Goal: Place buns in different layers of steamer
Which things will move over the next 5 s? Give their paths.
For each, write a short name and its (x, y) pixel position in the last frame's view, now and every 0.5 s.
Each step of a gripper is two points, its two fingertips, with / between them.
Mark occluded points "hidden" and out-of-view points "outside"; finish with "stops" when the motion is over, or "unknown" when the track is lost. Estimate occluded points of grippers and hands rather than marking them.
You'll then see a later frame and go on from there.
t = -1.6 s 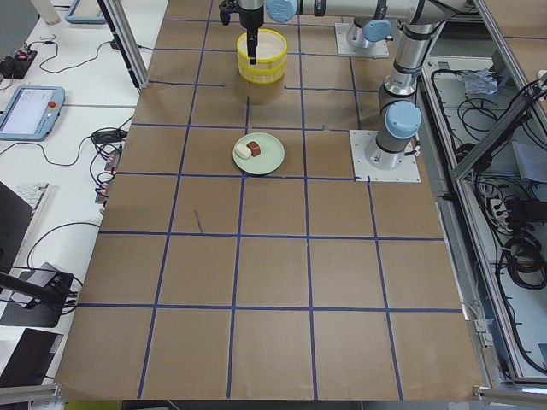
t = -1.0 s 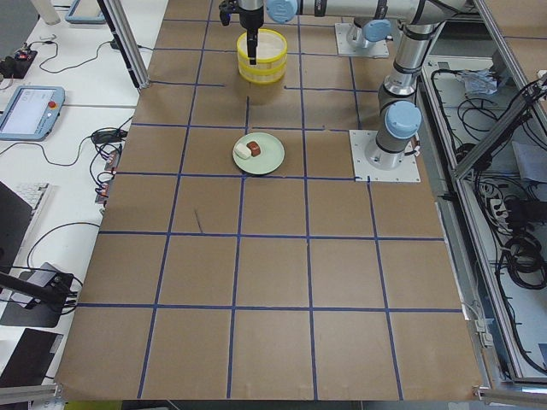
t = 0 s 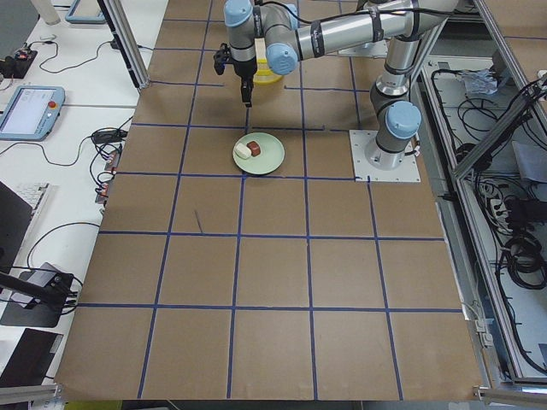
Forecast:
white bun: (243, 151) (243, 151) (243, 151) (243, 151) (242, 151) (242, 150) (241, 128) (240, 98) (253, 63) (258, 58) hidden
yellow steamer layer: (262, 50) (261, 49) (260, 48) (260, 46) (260, 30) (260, 14) (264, 6) (269, 1) hidden hidden hidden
robot's left gripper: (252, 116)/(253, 99) (253, 127)/(254, 110) (247, 133)/(248, 116) (238, 152)/(240, 134) (239, 154)/(238, 138) (239, 151)/(239, 145) (234, 140)/(233, 139) (238, 95)/(237, 95) (252, 56)/(251, 55) (258, 56)/(256, 51) (252, 72)/(247, 58)
robot's right gripper: (260, 30)/(261, 18) (259, 42)/(259, 31) (260, 42)/(260, 36) (260, 35)/(260, 34) (260, 20)/(260, 19) outside outside outside outside outside outside

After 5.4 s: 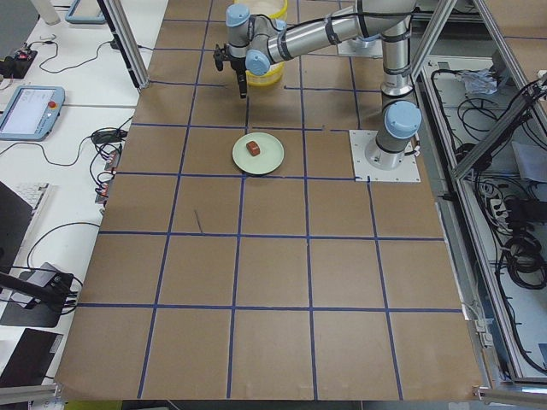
brown bun: (254, 149) (254, 149) (254, 149) (254, 148) (255, 148) (256, 141) (257, 134) (257, 129) stops
yellow steamer layer: (262, 6) (261, 26) (260, 41) (259, 44) (257, 48) (258, 48) stops
robot's left gripper: (244, 96)/(242, 82) (240, 126)/(242, 111) (247, 144)/(250, 129) (252, 151)/(255, 136) (254, 149)/(255, 142) (255, 140)/(256, 138) (256, 129)/(257, 127) (256, 128)/(256, 126) (256, 128)/(256, 126) (256, 128)/(256, 126) (252, 120)/(253, 117)
robot's right gripper: outside (260, 19)/(260, 18) (263, 32)/(263, 31) (262, 35)/(263, 34) (259, 35)/(259, 34) (260, 39)/(260, 37) (261, 38)/(261, 37) (260, 37)/(260, 36) (259, 38)/(259, 37) (261, 40)/(261, 38) (258, 39)/(259, 29)

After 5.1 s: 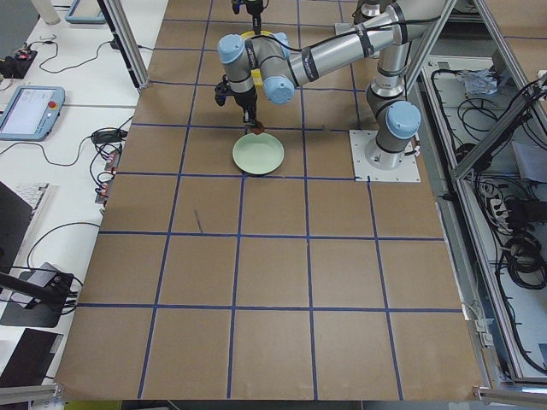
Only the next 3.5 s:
brown bun: (256, 128) (256, 87) (255, 54) (254, 49) stops
robot's left gripper: (251, 113)/(251, 111) (254, 63)/(254, 61) (258, 43)/(256, 39) (258, 52)/(252, 36) (258, 58)/(257, 43) (259, 67)/(262, 50) stops
robot's right gripper: (257, 36)/(258, 25) (258, 6)/outside outside outside stops

